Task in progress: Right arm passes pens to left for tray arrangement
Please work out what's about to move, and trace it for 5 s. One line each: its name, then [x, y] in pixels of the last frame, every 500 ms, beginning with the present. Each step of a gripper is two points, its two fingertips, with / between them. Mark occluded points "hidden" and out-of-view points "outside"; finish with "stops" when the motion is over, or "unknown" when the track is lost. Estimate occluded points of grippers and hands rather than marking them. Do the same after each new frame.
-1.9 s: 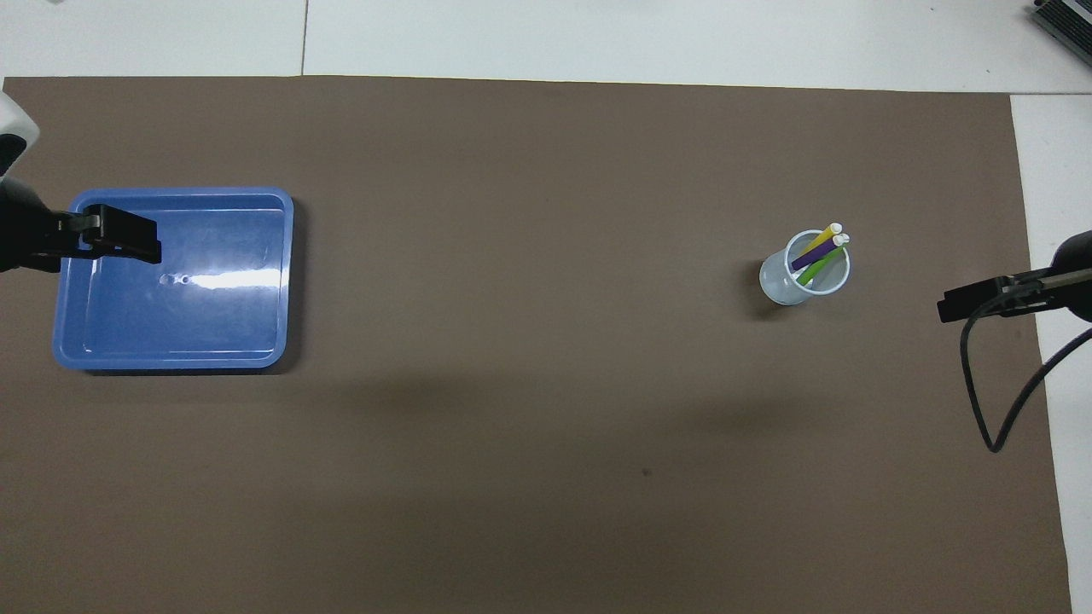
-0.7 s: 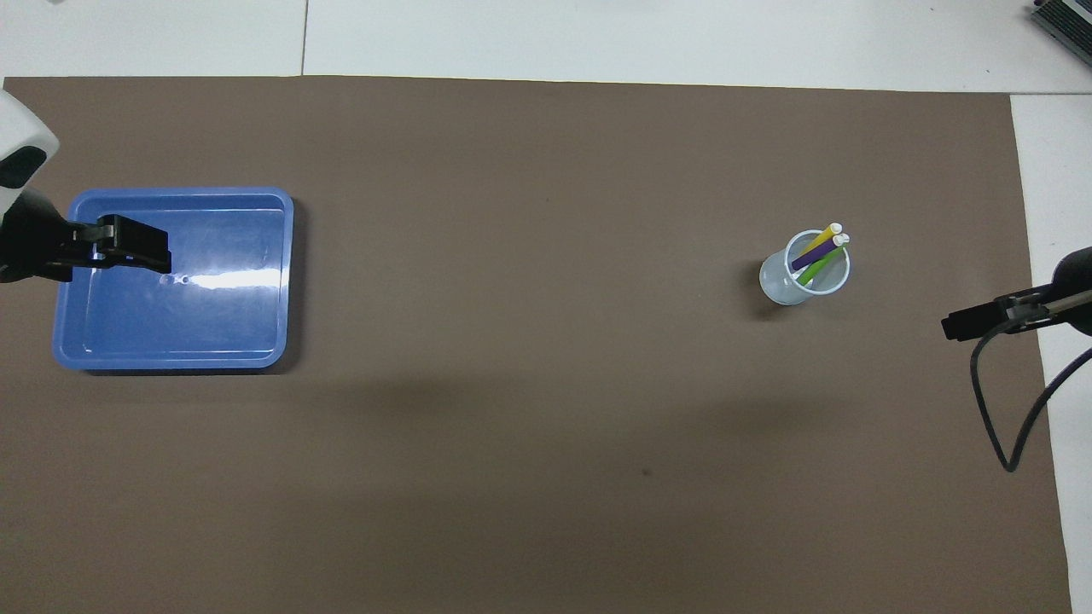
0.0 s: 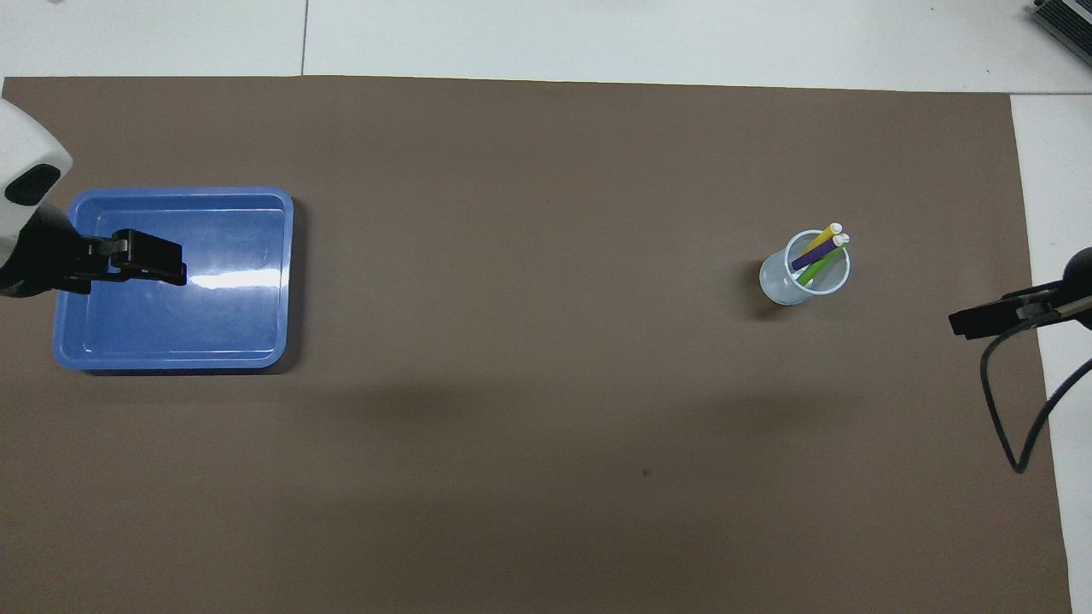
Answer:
yellow pen: [809, 249] [809, 249] [809, 249] [809, 249] [809, 249] [808, 249] [819, 247] [830, 246] [800, 235] [679, 230] [597, 242]
purple pen: [812, 256] [812, 256] [812, 256] [812, 256] [812, 256] [812, 256] [805, 262] [795, 265] [792, 258] [791, 263] hidden
robot's left gripper: [176, 272]/[85, 281] [186, 278]/[96, 286] [184, 279]/[94, 295] [188, 287]/[99, 306] [191, 287]/[103, 312] [199, 286]/[114, 316] [221, 276]/[141, 315] [258, 258]/[189, 315] [328, 247]/[287, 327] [397, 220]/[398, 310] [486, 226]/[515, 308]
robot's right gripper: [1038, 302]/[958, 324] [957, 234]/[886, 251] [876, 207]/[813, 220] [846, 220]/[806, 229] [838, 226]/[810, 233] [829, 230]/[818, 232] [836, 226]/[825, 229] [877, 218]/[864, 220] [843, 215]/[831, 213] [723, 214]/[712, 206] [616, 238]/[606, 228]

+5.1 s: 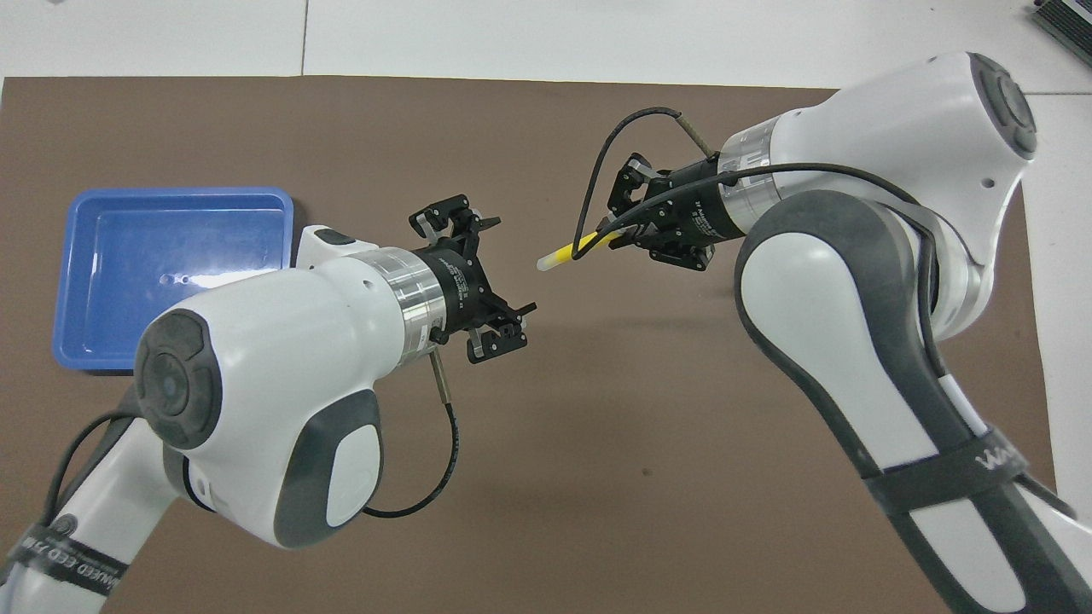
yellow pen: [582, 247] [574, 249] [573, 251] [574, 251] [576, 252] [577, 254] [563, 249] [492, 226] [408, 242] [279, 238] [152, 237]
robot's left gripper: [491, 222]/[525, 302] [520, 211]/[555, 280] [558, 220]/[589, 289] [568, 229]/[590, 279] [572, 240]/[580, 257] [573, 239]/[579, 253] [564, 238]/[568, 252] [494, 213]/[493, 228] [397, 225]/[390, 237] [293, 223]/[281, 230] [155, 232]/[141, 233]
robot's right gripper: [613, 239]/[604, 229] [609, 241]/[601, 230] [610, 243]/[601, 232] [610, 244]/[601, 233] [610, 246]/[601, 235] [610, 245]/[602, 234] [636, 255]/[601, 209] [769, 244]/[713, 207] [852, 250]/[785, 253] [837, 250]/[777, 262] [817, 248]/[766, 260]

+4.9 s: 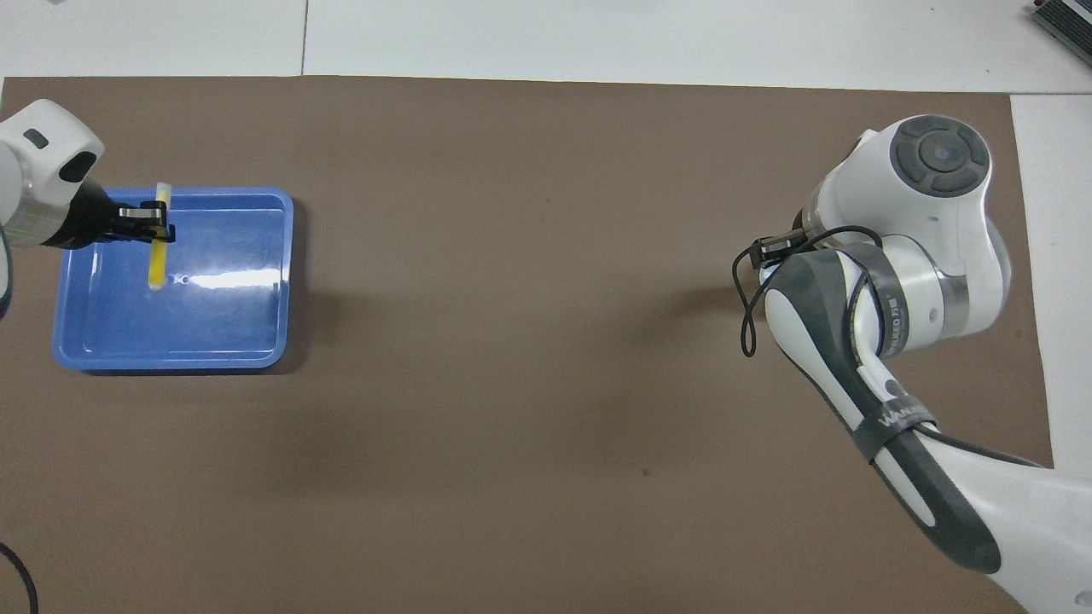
yellow pen: [159, 235] [115, 250] [123, 267] [132, 281] [137, 281] [138, 281] [138, 281] [138, 281] hidden hidden [138, 281]
purple pen: hidden hidden hidden hidden [845, 258] [894, 251] [896, 265] [773, 261] [643, 235] [562, 223] [549, 223]
robot's left gripper: [168, 231]/[154, 232] [117, 247]/[103, 246] [126, 263]/[114, 262] [135, 278]/[124, 277] [143, 275]/[117, 274] [134, 242]/[90, 244] [216, 215]/[160, 239] [263, 221]/[206, 267] [379, 225]/[339, 294] [446, 206]/[451, 288] [524, 204]/[547, 285]
robot's right gripper: [817, 248]/[766, 260] [806, 251]/[774, 259] [802, 254]/[784, 258] [803, 252]/[791, 255] [851, 236]/[838, 239] [922, 224]/[906, 227] [936, 239]/[920, 241] [821, 237]/[808, 231] [677, 219]/[667, 208] [596, 215]/[588, 201] [587, 216]/[579, 202]

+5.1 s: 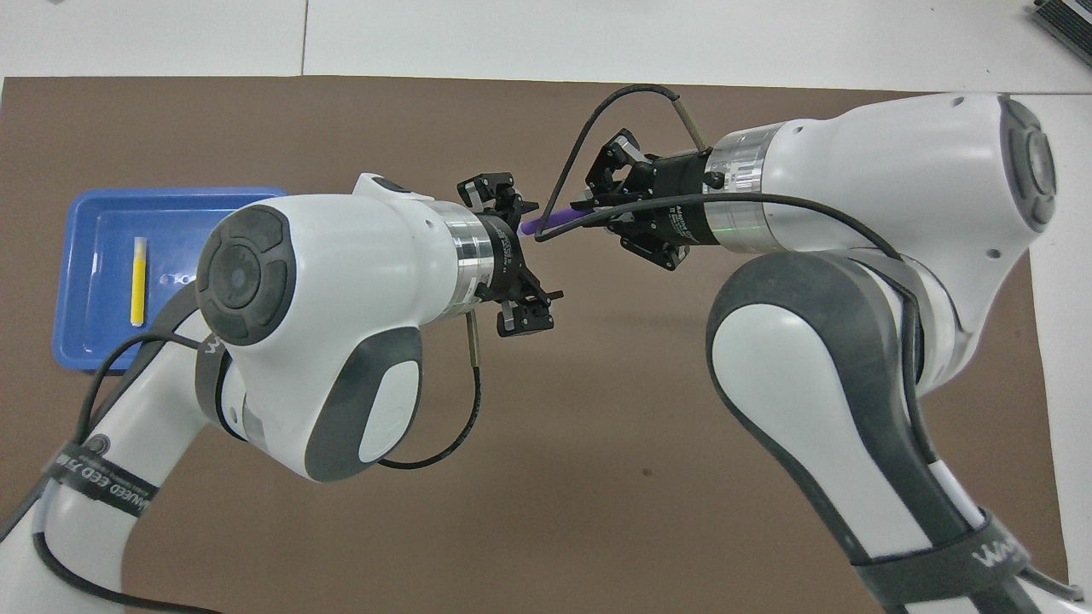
purple pen: [548, 223] [549, 223] [549, 223] [549, 226] [548, 230] [548, 230] [549, 230] [548, 232] [494, 236] [386, 265] [327, 278]
robot's left gripper: [528, 206]/[552, 287] [534, 210]/[557, 272] [539, 213]/[554, 251] [542, 212]/[557, 250] [543, 218]/[549, 233] [543, 218]/[548, 233] [545, 217]/[549, 232] [540, 219]/[541, 234] [468, 214]/[465, 229] [383, 250]/[373, 259] [312, 273]/[301, 277]
robot's right gripper: [587, 216]/[579, 203] [586, 219]/[579, 205] [587, 219]/[579, 206] [587, 221]/[579, 208] [587, 224]/[580, 211] [587, 224]/[579, 211] [594, 231]/[574, 197] [658, 243]/[608, 183] [822, 231]/[754, 211] [899, 245]/[820, 238] [994, 277]/[910, 275]

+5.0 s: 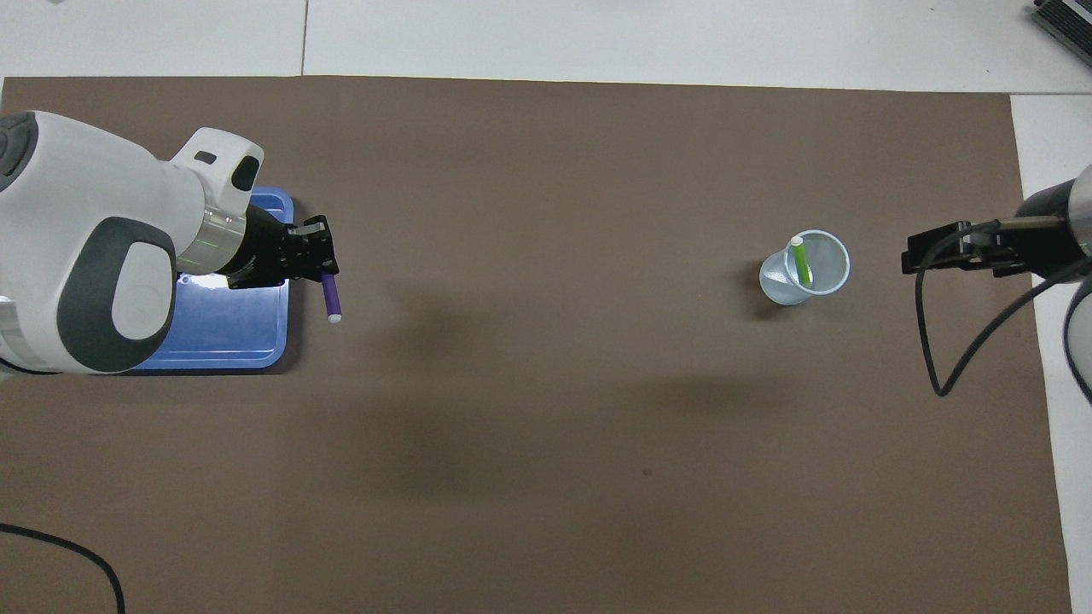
purple pen: [328, 278] [261, 286] [185, 277] [178, 273] [183, 277] stops
robot's left gripper: [312, 273]/[301, 277] [236, 278]/[224, 278] [188, 271]/[176, 271] [183, 267]/[171, 266] [187, 271]/[176, 270] [195, 274]/[182, 273] [200, 272]/[158, 270] [208, 244]/[164, 251] [277, 218]/[236, 252] [348, 197]/[314, 255] [379, 168]/[354, 247]
robot's right gripper: [994, 277]/[910, 275] [981, 282]/[898, 281] [980, 282]/[897, 280] [980, 282]/[897, 281] [980, 282]/[896, 281] [978, 282]/[895, 281] [977, 283]/[894, 282] [974, 282]/[892, 281] [973, 283]/[891, 282] [962, 277]/[880, 279] [912, 249]/[836, 258]

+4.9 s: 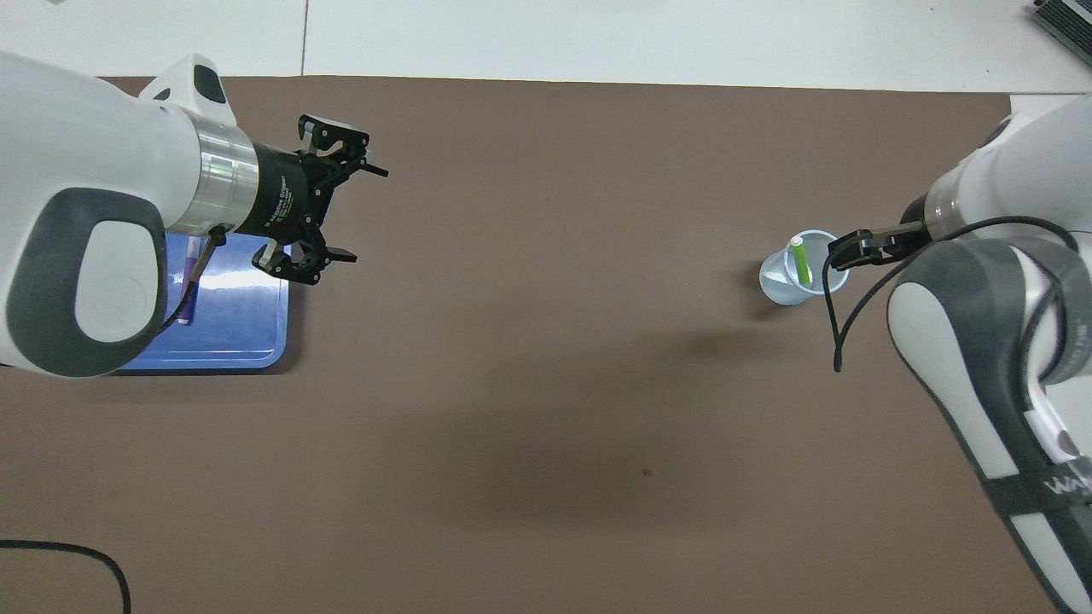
green pen: [802, 266] [802, 266] hidden hidden hidden hidden hidden hidden hidden [839, 247] [822, 242]
robot's left gripper: [377, 169]/[350, 248] [384, 158]/[368, 239] [370, 140]/[371, 225] [380, 147]/[382, 231] [391, 152]/[392, 236] [398, 157]/[398, 240] [396, 160]/[396, 243] [397, 162]/[396, 245] [411, 180]/[408, 262] [466, 207]/[465, 290] [475, 189]/[494, 271]
robot's right gripper: [918, 252]/[841, 261] [859, 229]/[790, 243] [830, 232]/[770, 245] [823, 230]/[785, 239] [816, 231]/[782, 239] [809, 233]/[784, 240] [806, 237]/[789, 241] [809, 236]/[796, 239] [831, 232]/[817, 235] [890, 214]/[875, 216] [832, 213]/[819, 208]

